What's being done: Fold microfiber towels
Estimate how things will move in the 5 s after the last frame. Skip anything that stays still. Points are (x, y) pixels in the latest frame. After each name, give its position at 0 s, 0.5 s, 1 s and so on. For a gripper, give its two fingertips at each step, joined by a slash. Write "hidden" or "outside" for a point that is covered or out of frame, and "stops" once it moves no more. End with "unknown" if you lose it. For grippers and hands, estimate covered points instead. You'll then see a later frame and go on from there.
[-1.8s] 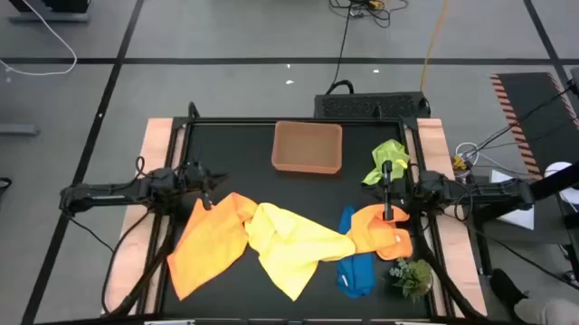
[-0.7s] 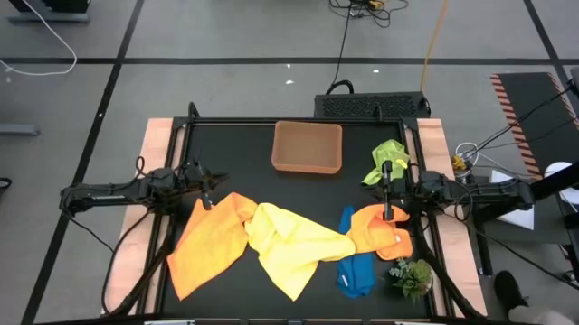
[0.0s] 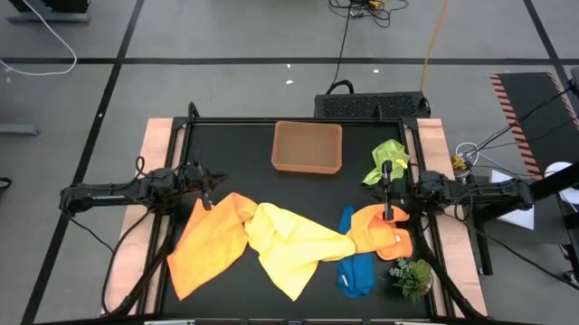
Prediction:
left gripper: (228, 177)/(227, 175) (229, 177)/(228, 175) (229, 177)/(228, 175) (229, 177)/(228, 175) (228, 175)/(227, 173) (231, 180)/(230, 178) (238, 199)/(240, 196) (244, 223)/(248, 218) (250, 247)/(257, 240) stops

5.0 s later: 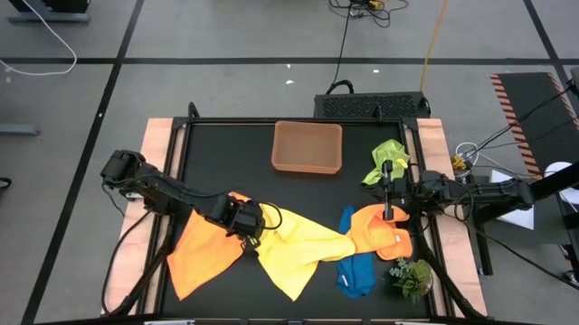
left gripper: (250, 251)/(260, 244) (252, 251)/(260, 245) (254, 250)/(257, 248) (255, 249)/(258, 248) (256, 249)/(259, 247) (259, 247)/(261, 246) (262, 247)/(264, 245) stops
right gripper: (362, 187)/(362, 184) (362, 187)/(362, 184) (362, 187)/(362, 184) (362, 187)/(362, 184) (362, 187)/(362, 184) (365, 184)/(365, 181) (364, 183)/(364, 180) (349, 192)/(349, 189) (323, 201)/(323, 199) (301, 225)/(299, 217) (293, 226)/(293, 218)

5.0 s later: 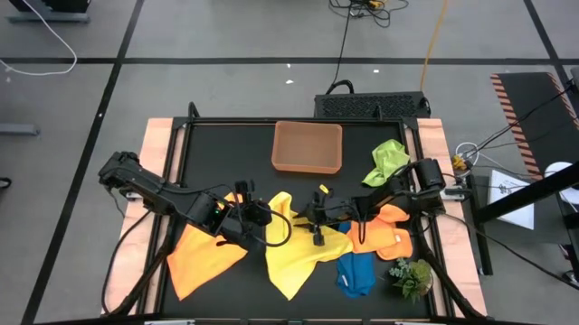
yellow microfiber towel: (297, 245) (296, 245) (296, 245) (296, 246) (294, 240) (294, 239) (294, 240) (296, 242) (295, 240) (288, 239) (283, 240)
left gripper: (266, 245)/(268, 243) (265, 245)/(267, 243) (265, 245)/(267, 243) (265, 246)/(267, 244) (262, 246)/(264, 244) (261, 246)/(263, 244) (261, 247)/(263, 245) (262, 250)/(264, 248) (259, 242)/(260, 240) (247, 231)/(247, 228) (240, 229)/(240, 226)
right gripper: (293, 226)/(293, 218) (293, 223)/(293, 215) (291, 220)/(291, 217) (292, 224)/(292, 222) (293, 225)/(293, 214) (292, 222)/(292, 209) (291, 218)/(292, 206) (292, 217)/(294, 208) (298, 212)/(298, 210) (320, 213)/(320, 210) (340, 216)/(340, 213)

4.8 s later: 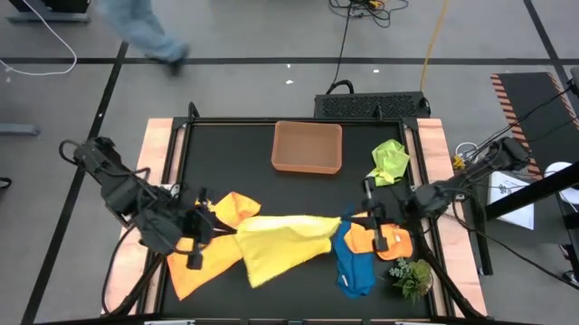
yellow microfiber towel: (281, 243) (286, 236) (290, 229) (293, 226) (292, 228) (292, 231) (292, 232) (293, 232) (293, 229) stops
left gripper: (237, 233)/(237, 230) (244, 223)/(244, 220) (251, 213)/(251, 211) (253, 216)/(254, 213) (252, 233)/(252, 230) (254, 246)/(255, 244) (257, 253)/(259, 251) (261, 219)/(261, 216) (262, 204)/(262, 197) (268, 196)/(268, 184) (274, 190)/(274, 181)
right gripper: (341, 219)/(341, 217) (337, 210)/(337, 208) (333, 201)/(333, 199) (331, 206)/(331, 204) (333, 225)/(333, 223) (336, 235)/(336, 231) (336, 240)/(336, 232) (328, 212)/(328, 202) (328, 198)/(328, 186) (335, 195)/(335, 179) (341, 192)/(340, 179)

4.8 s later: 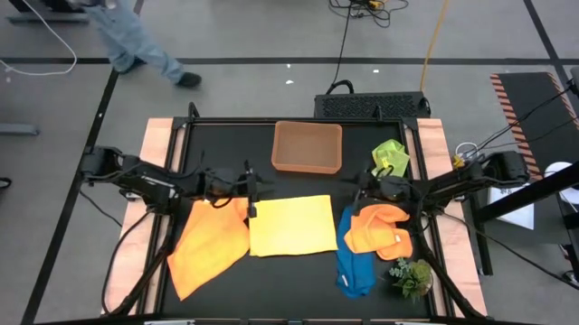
left gripper: (273, 191)/(273, 181) (275, 189)/(275, 180) (276, 187)/(276, 178) (280, 187)/(280, 178) (291, 195)/(291, 185) (294, 197)/(294, 187) (297, 201)/(297, 192) (294, 200)/(294, 192) (292, 204)/(293, 197) (292, 211)/(293, 204) (293, 219)/(295, 211)
right gripper: (342, 193)/(341, 179) (339, 191)/(339, 180) (337, 188)/(337, 181) (334, 188)/(334, 183) (329, 196)/(329, 188) (325, 199)/(326, 191) (319, 203)/(322, 194) (312, 208)/(314, 199) (311, 205)/(315, 196) (313, 202)/(319, 193) (317, 203)/(322, 193)

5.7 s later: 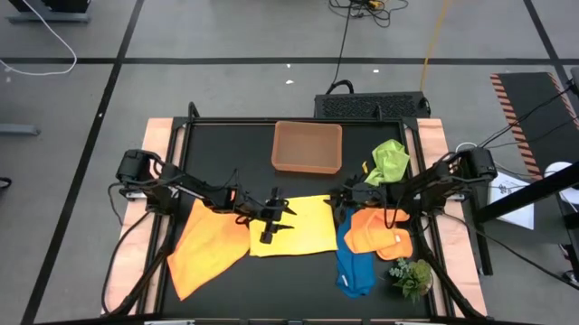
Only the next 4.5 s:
left gripper: (295, 227)/(298, 215) (296, 224)/(299, 210) (297, 224)/(299, 209) (297, 224)/(300, 209) (297, 224)/(300, 209) (300, 220)/(302, 205) (305, 209)/(306, 194) (316, 205)/(316, 190) (317, 207)/(318, 198) (314, 201)/(315, 198)

